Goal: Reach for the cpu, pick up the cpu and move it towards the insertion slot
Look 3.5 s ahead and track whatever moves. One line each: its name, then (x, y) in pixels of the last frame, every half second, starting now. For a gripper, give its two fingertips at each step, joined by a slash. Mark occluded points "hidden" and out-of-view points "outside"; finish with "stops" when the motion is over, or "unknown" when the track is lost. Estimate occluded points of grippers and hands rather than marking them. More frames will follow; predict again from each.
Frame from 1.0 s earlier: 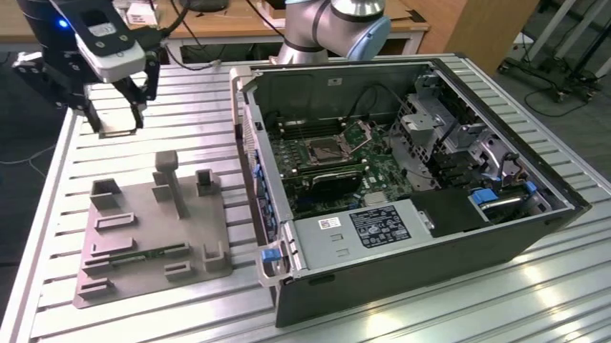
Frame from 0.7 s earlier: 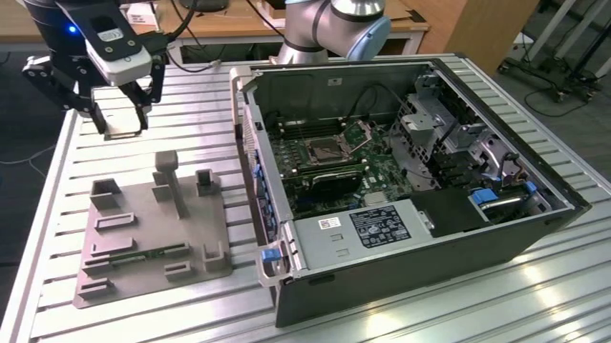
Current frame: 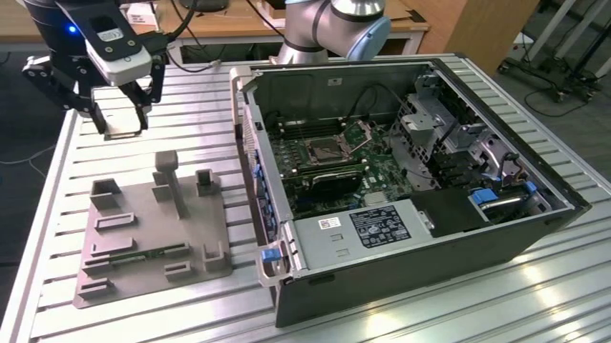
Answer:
square silver CPU: (121, 125) (120, 121) (123, 119) (132, 118) (141, 117) (154, 116) (171, 115) (180, 114)
gripper: (144, 123)/(108, 126) (143, 118)/(105, 121) (142, 116)/(105, 120) (145, 115)/(108, 118) (159, 114)/(123, 118) (173, 114)/(138, 117) (186, 114)/(152, 117) (200, 112)/(166, 115)

